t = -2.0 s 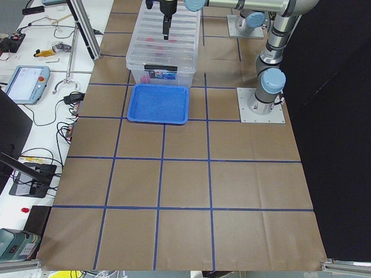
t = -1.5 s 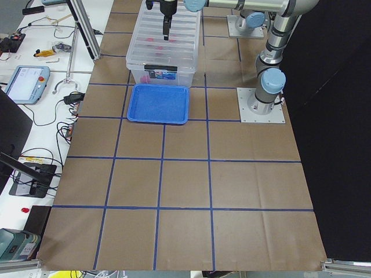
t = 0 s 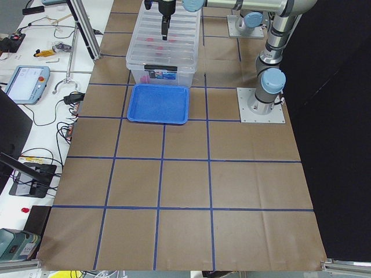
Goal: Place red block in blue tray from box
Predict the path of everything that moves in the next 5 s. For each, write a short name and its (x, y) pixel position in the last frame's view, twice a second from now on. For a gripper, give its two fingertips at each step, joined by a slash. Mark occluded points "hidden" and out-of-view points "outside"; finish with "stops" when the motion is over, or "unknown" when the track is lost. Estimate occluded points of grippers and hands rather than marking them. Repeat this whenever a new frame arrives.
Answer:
clear plastic box lid: (165, 33) (165, 33) (165, 33) (165, 33) (165, 33) (165, 32) (165, 30) (166, 27) (167, 24) (167, 20) (168, 17)
robot's right gripper: outside outside (177, 2)/outside (178, 5)/outside (178, 5)/outside (179, 8)/(181, 1) (179, 7)/(180, 0) (179, 4)/outside (178, 2)/outside outside outside

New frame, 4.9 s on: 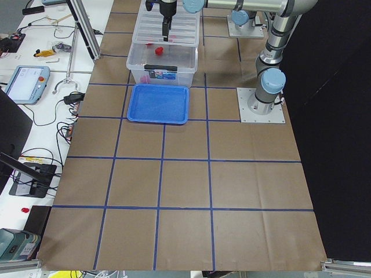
robot's left gripper: (166, 40)/(168, 30) (165, 42)/(170, 32) (163, 43)/(171, 34) (162, 45)/(174, 38) (162, 49)/(178, 45) (163, 55)/(179, 55) (162, 63)/(177, 64) (161, 72)/(174, 72) (163, 75)/(174, 75) (164, 72)/(169, 72) (161, 59)/(167, 59)

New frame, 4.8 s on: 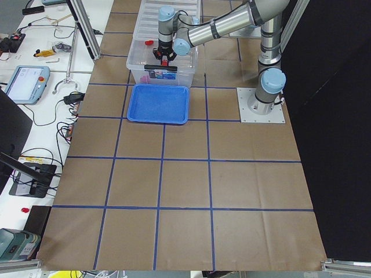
red block: (165, 63) (163, 51) (159, 65) (158, 83) (158, 98) (159, 100) (160, 103) stops
robot's left gripper: (162, 66)/(167, 66) (161, 52)/(167, 52) (156, 63)/(162, 63) (155, 83)/(162, 84) (156, 99)/(162, 100) (156, 102)/(163, 102) (152, 94)/(167, 95) (156, 72)/(173, 69) (159, 52)/(174, 44) (160, 42)/(169, 32) (162, 41)/(165, 30)

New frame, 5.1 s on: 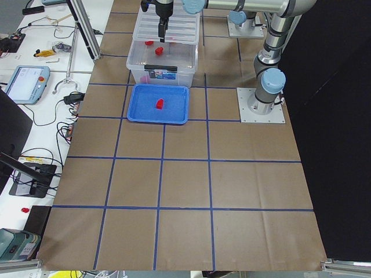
clear plastic box lid: (168, 15) (168, 18) (167, 20) (167, 23) (166, 26) (165, 29) (165, 31) stops
robot's right gripper: outside outside outside outside (178, 2)/outside (179, 4)/outside (179, 4)/outside outside outside stops

